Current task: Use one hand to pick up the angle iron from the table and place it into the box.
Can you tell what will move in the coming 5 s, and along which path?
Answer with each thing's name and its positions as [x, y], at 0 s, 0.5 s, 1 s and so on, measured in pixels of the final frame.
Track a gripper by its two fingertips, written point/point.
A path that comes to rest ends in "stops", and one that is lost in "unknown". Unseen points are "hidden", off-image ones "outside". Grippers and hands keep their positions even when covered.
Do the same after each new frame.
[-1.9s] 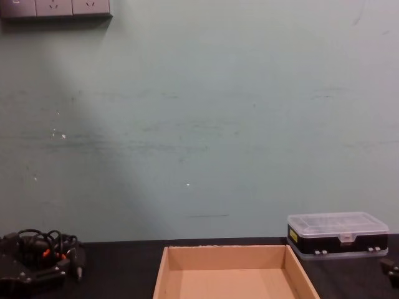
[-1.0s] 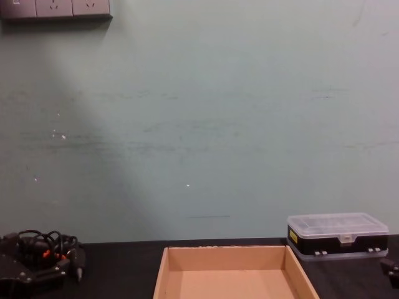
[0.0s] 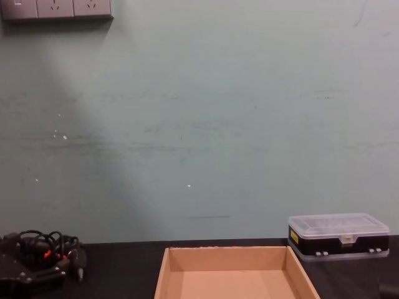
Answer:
robot's right gripper: outside outside outside outside outside outside outside [318, 249]/[321, 246] [266, 197]/[269, 194] [245, 233]/[249, 231] [234, 260]/[238, 258]

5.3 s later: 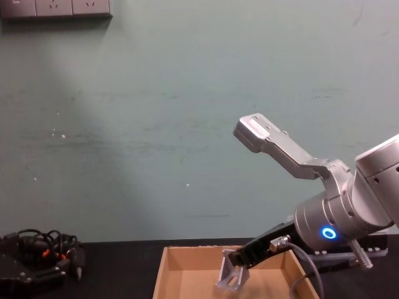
silver angle bracket: [233, 270] [236, 276] [239, 282] stops
robot's right gripper: [233, 260]/[238, 256] [224, 264]/[244, 251] [219, 240]/[251, 218] [254, 279]/[274, 240] outside outside outside outside outside outside [256, 282]/[257, 278]

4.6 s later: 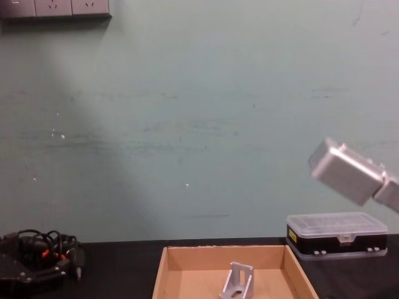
silver angle bracket: hidden hidden [277, 258] [276, 278] [273, 293] [271, 296] stops
robot's right gripper: outside [257, 258]/[258, 255] [281, 255]/[283, 252] [280, 278]/[281, 275] [271, 286]/[272, 283] [269, 287]/[271, 284] [263, 295]/[271, 279] outside/[276, 272] [256, 298]/[274, 264] [214, 268]/[230, 231] outside/[192, 295]

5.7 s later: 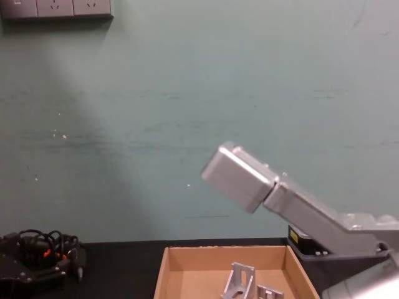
silver angle bracket: hidden hidden hidden hidden hidden hidden [173, 288] [196, 248] [211, 272] [218, 290] [218, 298]
robot's right gripper: outside outside outside outside outside outside [170, 277]/[173, 273] [195, 241]/[198, 238] [207, 266]/[211, 263] [213, 284]/[216, 281] [214, 292]/[217, 289]

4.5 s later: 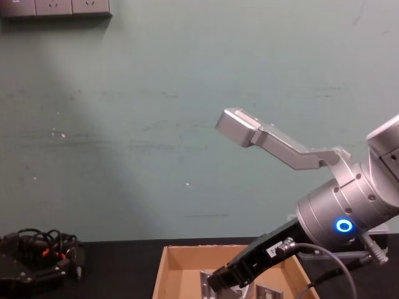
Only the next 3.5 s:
silver angle bracket: [218, 290] [218, 298] hidden hidden [219, 298] stops
robot's right gripper: [213, 284]/[216, 281] [214, 292]/[217, 289] [212, 294]/[218, 288] outside/[222, 282] [192, 260]/[224, 231] [239, 232]/[276, 207] [243, 239]/[281, 213] [244, 238]/[282, 212]

